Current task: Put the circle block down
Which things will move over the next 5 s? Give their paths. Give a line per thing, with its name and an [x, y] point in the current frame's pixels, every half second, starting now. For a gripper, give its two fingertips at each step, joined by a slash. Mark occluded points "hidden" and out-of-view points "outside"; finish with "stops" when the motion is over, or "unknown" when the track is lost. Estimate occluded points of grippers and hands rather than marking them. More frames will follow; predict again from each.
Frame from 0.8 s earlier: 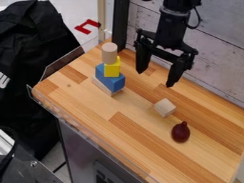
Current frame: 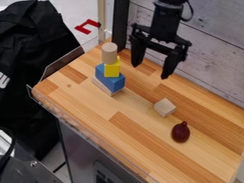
wooden cylinder block: [109, 53] [109, 53] [109, 53] [109, 53] [109, 53] [109, 53] [109, 53] [125, 46] [142, 54] [149, 66] [150, 76]
black robot gripper: [135, 66]/[164, 78] [118, 52]/[147, 61] [101, 38]/[130, 45] [93, 37]/[122, 43] [91, 46]/[120, 53] [91, 57]/[118, 64] [95, 59]/[116, 64] [112, 53]/[131, 57] [130, 60]/[147, 66] [137, 71]/[153, 77] [138, 80]/[153, 87]

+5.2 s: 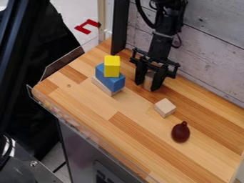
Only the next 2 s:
black robot gripper: [138, 84]/[153, 91] [135, 68]/[158, 77] [128, 54]/[157, 65] [122, 55]/[151, 67] [120, 58]/[149, 70]

